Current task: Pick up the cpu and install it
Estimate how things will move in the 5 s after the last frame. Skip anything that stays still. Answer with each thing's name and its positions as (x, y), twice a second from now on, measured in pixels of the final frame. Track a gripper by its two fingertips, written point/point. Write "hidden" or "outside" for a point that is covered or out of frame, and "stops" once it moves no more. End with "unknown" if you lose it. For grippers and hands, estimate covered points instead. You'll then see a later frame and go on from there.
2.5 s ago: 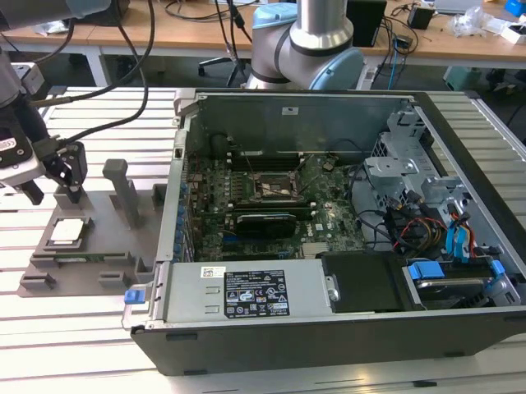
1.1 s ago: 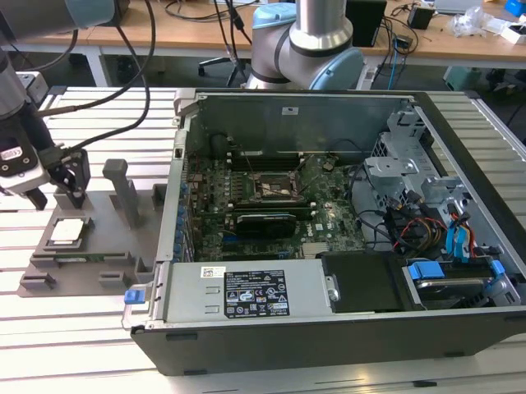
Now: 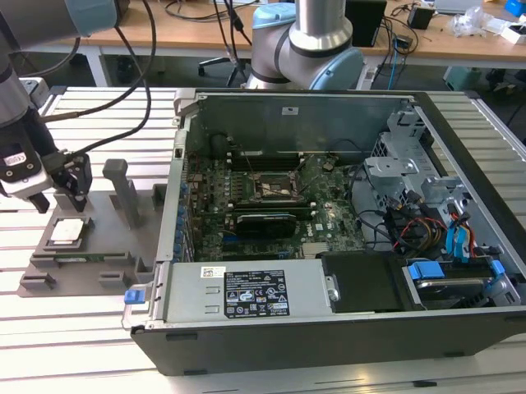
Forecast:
gripper: (90, 217)/(57, 219) (91, 219)/(59, 221) (95, 226)/(63, 227) (96, 228)/(65, 229) (96, 229)/(66, 231) (97, 230)/(67, 232) (98, 231)/(67, 233) stops

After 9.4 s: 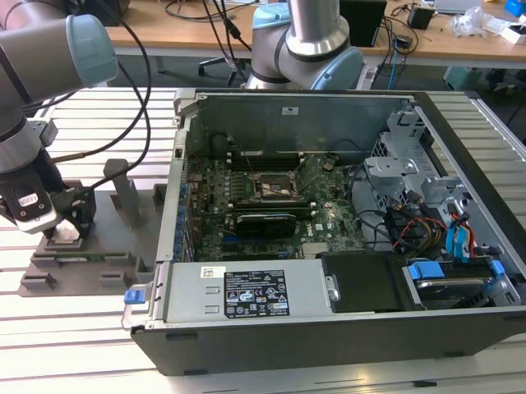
silver square CPU: (67, 231) (67, 231) (67, 231) (67, 231) (67, 231) (67, 231) (67, 231) (65, 229) (63, 226) (60, 222) (57, 219)
gripper: (93, 240)/(63, 242) (92, 241)/(65, 242) (92, 241)/(65, 242) (92, 241)/(65, 242) (92, 241)/(65, 242) (92, 241)/(65, 242) (91, 239)/(64, 241) (90, 238)/(63, 239) (88, 234)/(60, 236) (86, 231)/(58, 232) (84, 228)/(55, 229)

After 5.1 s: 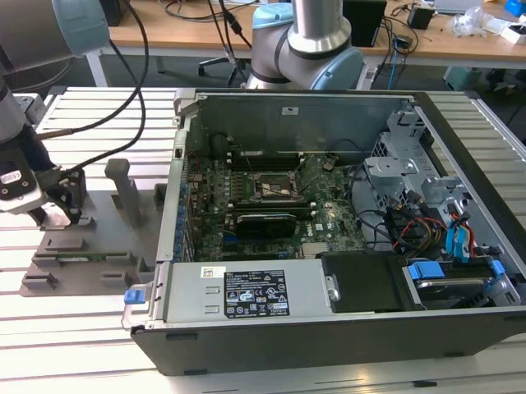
silver square CPU: (57, 218) (53, 213) (50, 210) (48, 207) (44, 203) (41, 198) (38, 194) (34, 190) (31, 186) (27, 181) (24, 177)
gripper: (83, 227)/(55, 229) (81, 223)/(52, 225) (79, 220)/(50, 221) (77, 217)/(48, 219) (75, 213)/(45, 215) (73, 210)/(42, 211) (70, 205)/(39, 207) (67, 201)/(36, 203) (65, 198)/(34, 199) (63, 194)/(31, 196) (61, 191)/(28, 192)

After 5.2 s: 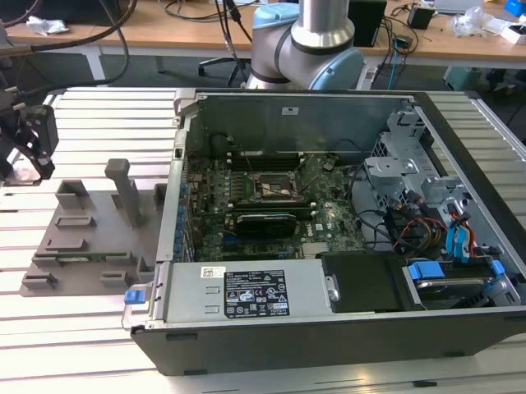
silver square CPU: (22, 175) (19, 171) (16, 167) (14, 163) (9, 158) (5, 151) (2, 145) (1, 143) (2, 142) (4, 141) (13, 141)
gripper: (59, 188)/(26, 190) (57, 184)/(24, 186) (55, 181)/(21, 182) (53, 178)/(18, 179) (50, 172)/(15, 174) (46, 167)/(11, 168) (42, 161)/(6, 162) (41, 159)/(5, 160) (42, 159)/(5, 160) (50, 159)/(13, 160) (62, 158)/(25, 160)

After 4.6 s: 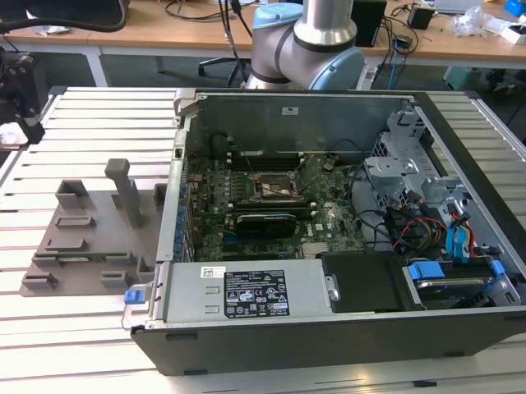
silver square CPU: (5, 141) (15, 141) (25, 141) (36, 141) (48, 141) (55, 141) (62, 141) (69, 141) (77, 140) (87, 140) (97, 139)
gripper: (53, 159)/(16, 160) (63, 158)/(27, 160) (72, 158)/(35, 159) (79, 158)/(44, 159) (88, 158)/(52, 159) (95, 157)/(59, 159) (101, 157)/(65, 158) (107, 157)/(72, 158) (114, 157)/(79, 158) (122, 156)/(87, 158) (133, 155)/(98, 157)

